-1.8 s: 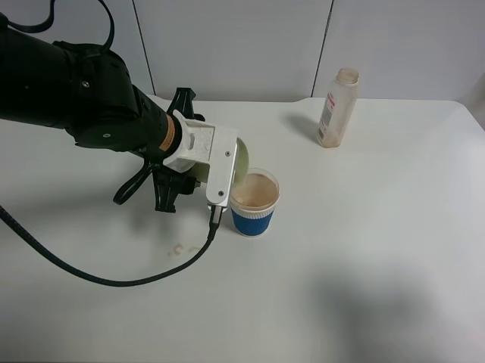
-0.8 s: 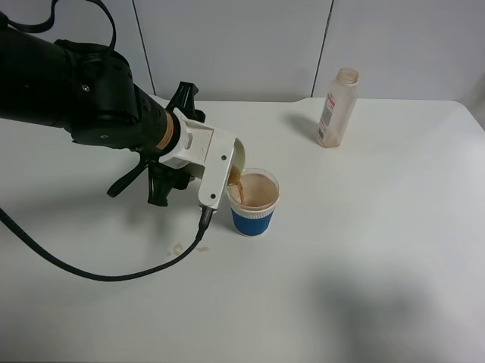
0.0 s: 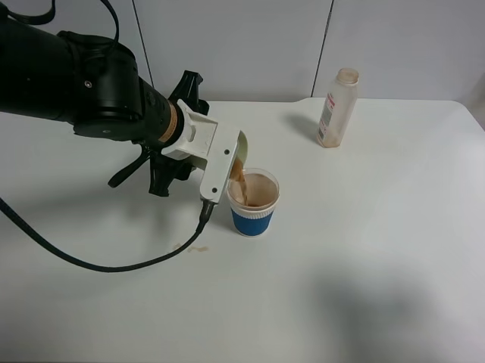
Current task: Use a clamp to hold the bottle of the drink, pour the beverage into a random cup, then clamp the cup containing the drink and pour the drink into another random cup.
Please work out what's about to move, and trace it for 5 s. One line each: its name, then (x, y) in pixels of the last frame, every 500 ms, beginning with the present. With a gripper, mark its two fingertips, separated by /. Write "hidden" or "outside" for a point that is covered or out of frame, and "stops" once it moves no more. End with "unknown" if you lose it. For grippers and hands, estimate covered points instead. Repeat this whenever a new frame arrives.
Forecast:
light green cup: (212, 143) (213, 141) (217, 143) (221, 139) (223, 135) (226, 135) (228, 135) (230, 132) (230, 130) (232, 127) (238, 124)
black two-finger gripper: (206, 119)/(191, 163) (207, 117)/(191, 161) (211, 119)/(194, 163) (216, 115)/(197, 158) (218, 111)/(199, 154) (221, 111)/(201, 154) (225, 109)/(202, 152) (226, 106)/(202, 148) (226, 103)/(202, 145) (228, 100)/(203, 142) (233, 97)/(208, 140)

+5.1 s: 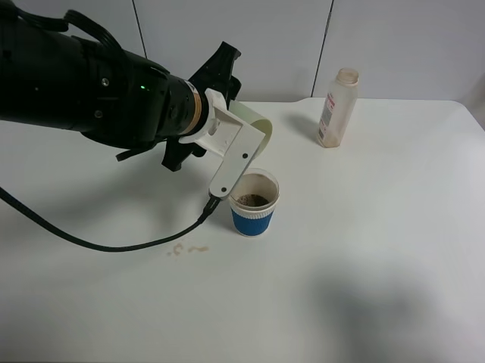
light green cup: (239, 123) (239, 117) (232, 116) (225, 116) (205, 88) (186, 81) (167, 92) (133, 96) (133, 120) (140, 144) (133, 147)
black two-finger gripper: (234, 97)/(208, 140) (231, 91)/(211, 137) (221, 93)/(211, 139) (210, 95)/(211, 142) (183, 75)/(202, 114) (161, 75)/(192, 105) (142, 91)/(178, 116) (115, 101)/(155, 116) (116, 125)/(156, 135) (122, 153)/(160, 161) (116, 156)/(155, 164)

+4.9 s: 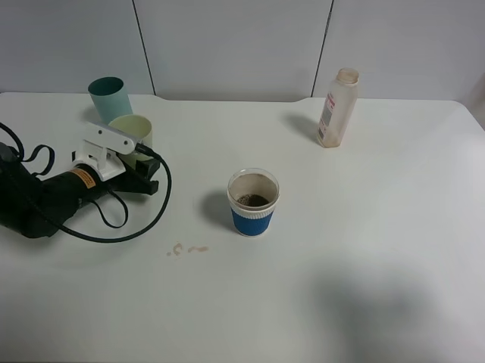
light green cup: (134, 147) (127, 146) (129, 139) (130, 138) (132, 142) stops
black two-finger gripper: (117, 156)/(156, 164) (111, 155)/(150, 162) (114, 147)/(153, 154) (115, 147)/(154, 153) (116, 150)/(155, 157) (112, 150)/(159, 159) (105, 141)/(161, 153) (101, 132)/(161, 143) (98, 118)/(158, 129) (88, 85)/(146, 91) (75, 47)/(130, 51)

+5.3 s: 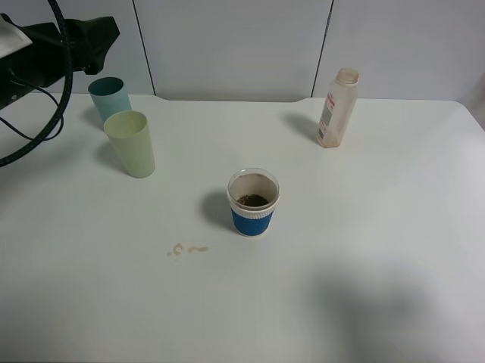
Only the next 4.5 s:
black two-finger gripper: (64, 24)/(116, 26) (23, 0)/(72, 0) outside outside outside outside outside outside outside outside

